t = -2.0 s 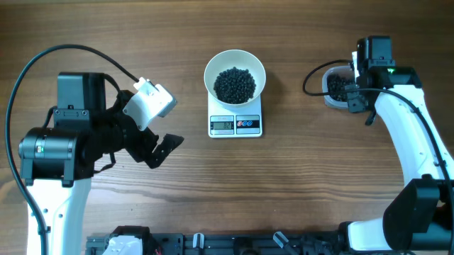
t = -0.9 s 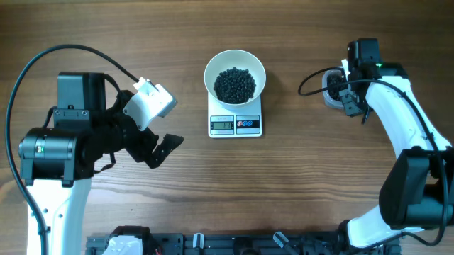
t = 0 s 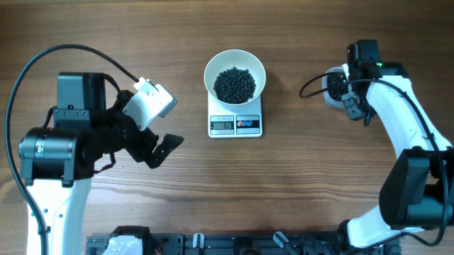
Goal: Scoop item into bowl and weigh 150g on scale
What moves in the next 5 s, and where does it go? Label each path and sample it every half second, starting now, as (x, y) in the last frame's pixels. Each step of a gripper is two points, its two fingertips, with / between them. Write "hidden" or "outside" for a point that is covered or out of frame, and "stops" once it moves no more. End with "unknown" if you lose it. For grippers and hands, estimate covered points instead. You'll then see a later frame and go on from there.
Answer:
robot's right gripper: (371, 110)/(371, 110) (375, 109)/(376, 109) (378, 108)/(378, 108) (374, 108)/(375, 108) (361, 110)/(362, 109) (349, 109)/(350, 108) (347, 112)/(347, 112) (344, 111)/(345, 111) (337, 108)/(337, 108) (340, 109)/(340, 109) (341, 110)/(341, 110)

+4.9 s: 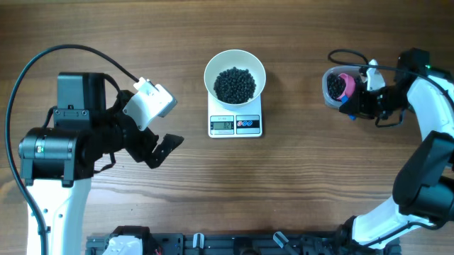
pink scoop with blue handle: (345, 91) (345, 91) (345, 91) (354, 92) (353, 89) (357, 86) (344, 75) (332, 65) (298, 53) (269, 58) (245, 62)
robot's right gripper: (341, 110)/(342, 110) (338, 112)/(338, 112) (339, 113)/(340, 113) (347, 110)/(348, 111) (348, 108)/(348, 108) (351, 108)/(351, 109) (354, 101)/(354, 102) (333, 88)/(333, 89) (283, 71)/(283, 71) (250, 84)/(250, 84) (250, 87)/(250, 87)

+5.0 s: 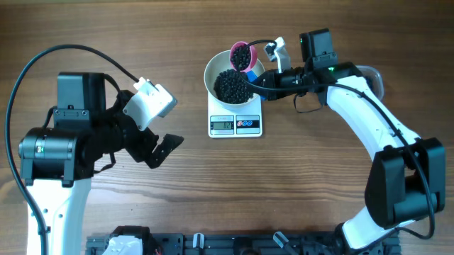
pink scoop with blue handle: (245, 62) (247, 63) (246, 67) (248, 66) (251, 64) (251, 69) (250, 74) (252, 72) (252, 65) (244, 67) (267, 53)
robot's right gripper: (250, 87)/(250, 87) (250, 88)/(250, 87) (249, 91)/(250, 91) (250, 93)/(251, 93) (255, 87)/(255, 87) (252, 96)/(253, 96) (258, 99)/(259, 98) (263, 98)/(264, 97) (268, 92)/(268, 91) (263, 90)/(264, 89) (276, 83)/(277, 82)

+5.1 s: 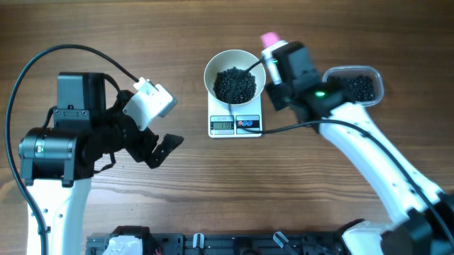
pink scoop with blue handle: (273, 49) (326, 79) (351, 88) (351, 88) (346, 88) (340, 88) (344, 89) (359, 84) (344, 73) (275, 66) (257, 62)
robot's right gripper: (286, 80)/(286, 80) (329, 108)/(330, 108) (353, 115)/(354, 115) (345, 108)/(346, 108) (350, 111)/(350, 111) (339, 112)/(339, 111) (341, 113)/(341, 113) (359, 106)/(360, 106) (336, 93)/(336, 93) (275, 93)/(276, 93) (265, 92)/(266, 91)

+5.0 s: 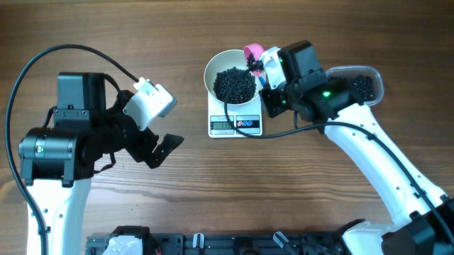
pink scoop with blue handle: (257, 62) (255, 59) (252, 54) (273, 48) (314, 58) (333, 81) (336, 87) (336, 88) (336, 89) (340, 90) (349, 92)
robot's right gripper: (265, 92)/(266, 91) (267, 85)/(267, 85) (268, 80)/(268, 79) (279, 73)/(279, 72) (338, 91)/(339, 91) (348, 106)/(349, 105) (354, 110)/(355, 110) (359, 107)/(360, 107) (350, 110)/(351, 110) (341, 111)/(342, 111) (349, 113)/(350, 113)

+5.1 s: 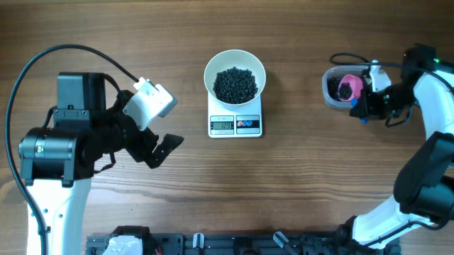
pink scoop with blue handle: (353, 94) (358, 93) (349, 85) (306, 71) (265, 70) (254, 72) (254, 68) (255, 64) stops
robot's right gripper: (352, 114)/(352, 114) (358, 113)/(358, 113) (349, 107)/(349, 107) (304, 89)/(305, 89) (263, 96)/(264, 96) (267, 95)/(268, 95) (269, 92)/(270, 91) (269, 90)/(270, 89) (263, 89)/(264, 89) stops

